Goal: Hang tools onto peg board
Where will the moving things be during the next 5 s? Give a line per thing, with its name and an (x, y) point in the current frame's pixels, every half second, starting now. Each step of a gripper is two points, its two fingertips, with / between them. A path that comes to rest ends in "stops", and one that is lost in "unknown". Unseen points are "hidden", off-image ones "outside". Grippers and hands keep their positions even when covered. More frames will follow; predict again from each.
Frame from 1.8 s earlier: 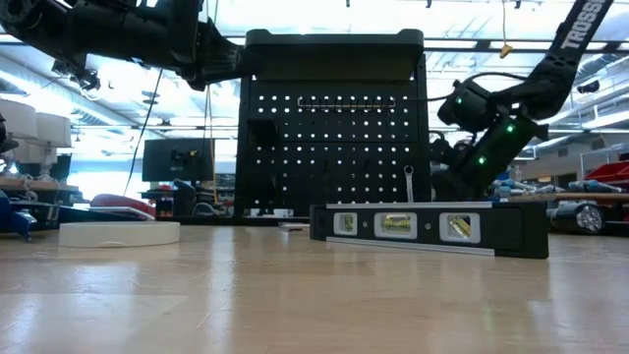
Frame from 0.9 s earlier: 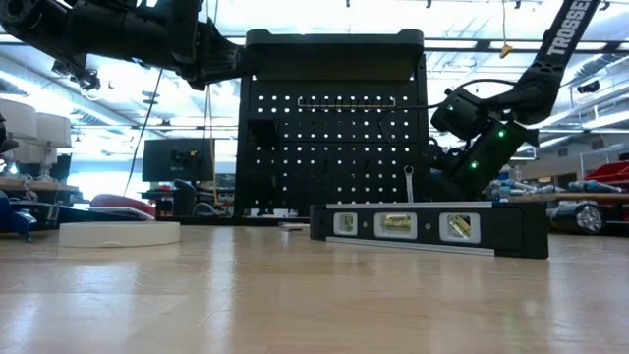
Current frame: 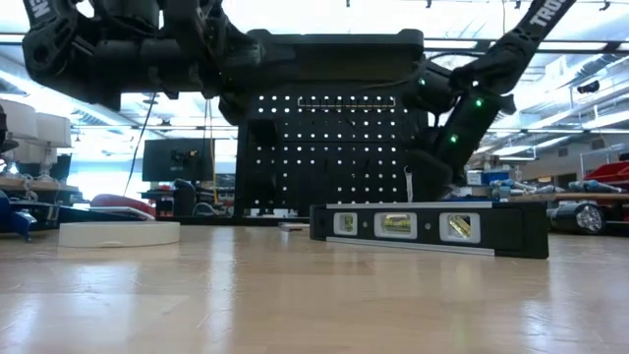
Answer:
black and silver spirit level: (429, 227) (429, 227) (429, 227) (429, 227) (429, 227) (429, 227) (429, 227) (429, 227) (401, 212) (354, 186) (303, 138)
robot's left gripper: (293, 68)/(290, 54) (291, 71)/(290, 60) (291, 77)/(289, 66) (291, 119)/(294, 112) (290, 124)/(292, 118) (288, 130)/(289, 127) (285, 136)/(288, 132) (283, 132)/(289, 128) (282, 121)/(287, 116) (259, 91)/(264, 88) (233, 77)/(241, 77)
robot's right gripper: (411, 210)/(411, 210) (391, 169)/(391, 169) (402, 194)/(412, 191) (389, 198)/(401, 197) (403, 220)/(412, 219) (420, 156)/(423, 162) (462, 145)/(465, 157) (506, 221)/(505, 222) (497, 243)/(497, 241) (425, 188)/(426, 186) (359, 142)/(360, 137)

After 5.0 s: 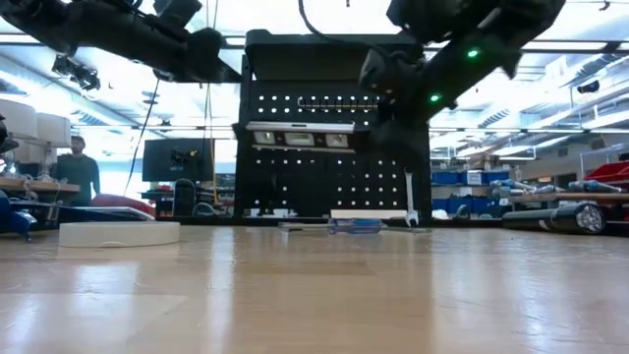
black and silver spirit level: (303, 138) (286, 129) (261, 148) (253, 154) (255, 155) (258, 158) (260, 162) (261, 163) (262, 163) (263, 165) (264, 168)
robot's left gripper: (233, 77)/(241, 77) (224, 52)/(232, 53) (220, 54)/(227, 57) (198, 49)/(207, 53) (187, 50)/(196, 54) stops
robot's right gripper: (359, 142)/(360, 137) (338, 128)/(338, 123) (301, 143)/(301, 138) (301, 150)/(301, 145) (301, 150)/(301, 145) (297, 144)/(297, 140) (303, 156)/(302, 151) (304, 159)/(304, 154) stops

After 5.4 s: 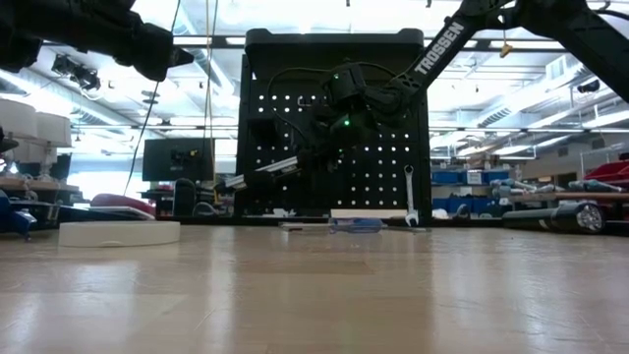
robot's left gripper: (184, 53)/(193, 59) (183, 54)/(193, 59) (183, 54)/(193, 59) (183, 54)/(193, 59) (183, 54)/(193, 59) (183, 53)/(192, 58) (183, 53)/(192, 58) (183, 53)/(192, 59) (185, 51)/(194, 56) (185, 50)/(195, 54) (209, 76)/(211, 77)
robot's right gripper: (308, 162)/(308, 155) (309, 165)/(310, 155) (310, 166)/(310, 155) (308, 164)/(308, 153) (314, 168)/(314, 157) (316, 160)/(317, 149) (332, 180)/(331, 170) (331, 168)/(330, 159) (291, 142)/(292, 135) (236, 84)/(239, 86) (286, 118)/(286, 120)

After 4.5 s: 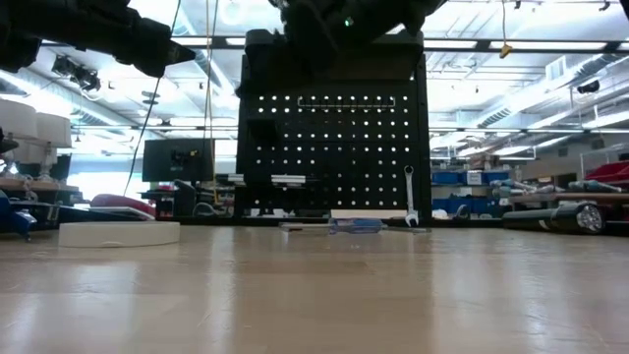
roll of masking tape: (119, 234) (119, 234) (119, 234) (119, 234) (119, 234) (153, 182) (200, 115) (223, 88) (248, 82) (248, 85) (252, 95)
robot's left gripper: (185, 50)/(195, 54) (209, 76)/(211, 77) (141, 116)/(118, 103) (111, 212)/(86, 213) (98, 241)/(72, 246) (155, 179)/(151, 181) (213, 106)/(212, 109) (216, 107)/(215, 111) (249, 98)/(249, 100) (250, 103)/(250, 106) (257, 113)/(257, 116)
robot's right gripper: (236, 84)/(239, 86) (286, 118)/(286, 120) (325, 142)/(323, 142) (333, 171)/(332, 170) (328, 168)/(327, 166) (355, 157)/(354, 154) (381, 119)/(383, 117) (396, 93)/(398, 93) (391, 69)/(392, 69) (402, 82)/(403, 81) (399, 79)/(401, 78)

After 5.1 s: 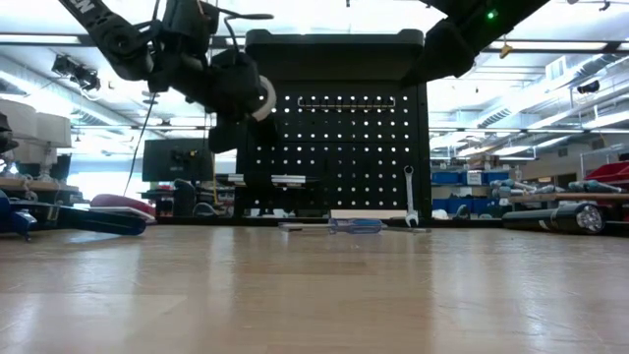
roll of masking tape: (253, 97) (255, 105) (257, 110) (262, 119) (264, 125) (263, 128) (261, 131) stops
robot's left gripper: (256, 116)/(256, 119) (258, 122)/(257, 124) (259, 126)/(259, 129) (266, 137)/(266, 139) (265, 141)/(265, 143) (260, 148)/(259, 150) (259, 145)/(258, 153) (262, 142)/(260, 152) (265, 136)/(263, 152) (267, 135)/(265, 152) (279, 137)/(281, 152)

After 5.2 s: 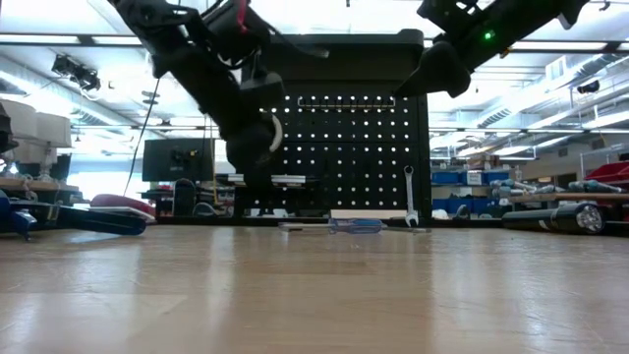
screwdriver with clear blue handle: (333, 226) (333, 226) (333, 226) (333, 226) (333, 226) (333, 226) (333, 226) (327, 209) (322, 114) hidden hidden
robot's left gripper: (273, 158)/(277, 169) (259, 179)/(258, 191) (262, 180)/(265, 190) (257, 160)/(263, 173) (262, 174)/(265, 184) (271, 173)/(271, 180) (270, 175)/(269, 182) (272, 169)/(274, 175) (288, 120)/(298, 127) (290, 80)/(302, 89) (294, 53)/(306, 65)
robot's right gripper: (395, 90)/(395, 89) (401, 88)/(402, 87) (394, 70)/(395, 70) (354, 89)/(355, 89) (347, 145)/(349, 146) (359, 194)/(357, 193) (373, 222)/(368, 219) (371, 225)/(370, 224) (358, 119)/(360, 123) (337, 16)/(340, 27) outside

